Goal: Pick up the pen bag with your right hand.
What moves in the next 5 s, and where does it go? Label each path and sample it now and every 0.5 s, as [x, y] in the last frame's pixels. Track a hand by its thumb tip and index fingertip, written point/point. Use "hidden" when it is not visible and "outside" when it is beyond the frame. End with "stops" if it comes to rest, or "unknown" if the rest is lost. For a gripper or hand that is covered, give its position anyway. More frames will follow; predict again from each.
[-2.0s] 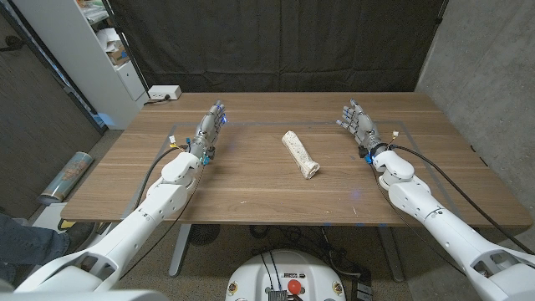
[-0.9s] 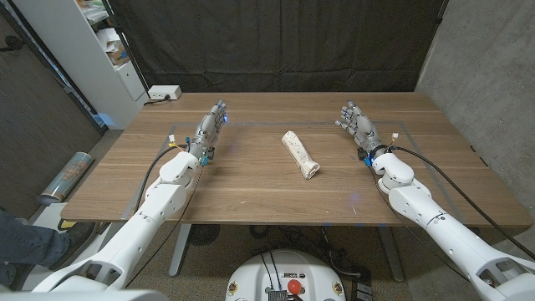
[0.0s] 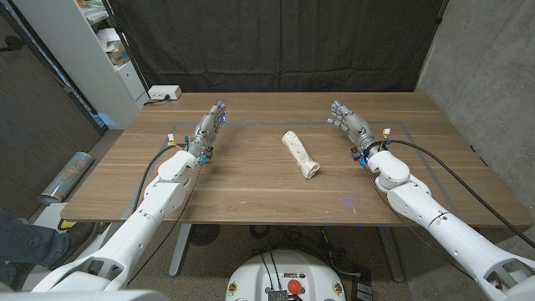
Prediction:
right robot hand: [341, 112]/[335, 101] [335, 112]/[329, 102] [329, 112]/[324, 105] [326, 111]/[323, 104] [318, 109]/[320, 104] [313, 112]/[317, 105] [307, 115]/[314, 106] [302, 120]/[310, 107] [296, 125]/[306, 109] [290, 129]/[300, 110] [285, 134]/[295, 112]

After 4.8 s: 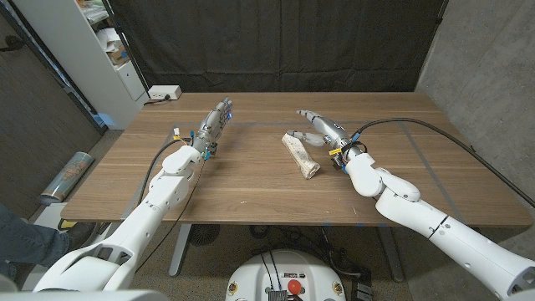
right robot hand: [287, 132]/[297, 111] [283, 136]/[292, 113] [282, 140]/[288, 115] [282, 145]/[288, 119] [282, 147]/[288, 121] [283, 150]/[289, 124] [285, 152]/[292, 128] [288, 155]/[295, 132] [289, 157]/[297, 135] [290, 159]/[298, 138] [291, 158]/[298, 141]

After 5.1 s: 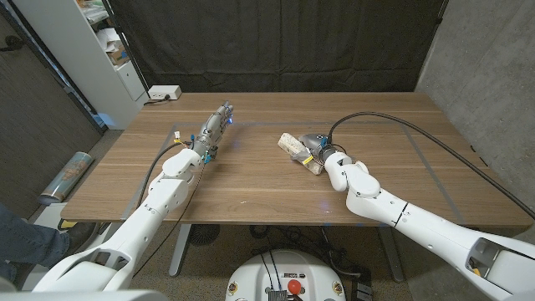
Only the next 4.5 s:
cream patterned pen bag: [301, 154] [301, 155] [301, 153] [301, 150] [299, 145] [298, 140] [296, 135] [294, 129] [294, 122] [293, 118]
right robot hand: [291, 157]/[298, 141] [293, 156]/[299, 143] [294, 154]/[300, 142] [294, 151]/[300, 140] [293, 146]/[299, 135] [292, 142]/[298, 130] [291, 137]/[296, 125] [289, 132]/[294, 119] [288, 126]/[293, 113] [288, 122]/[293, 109]

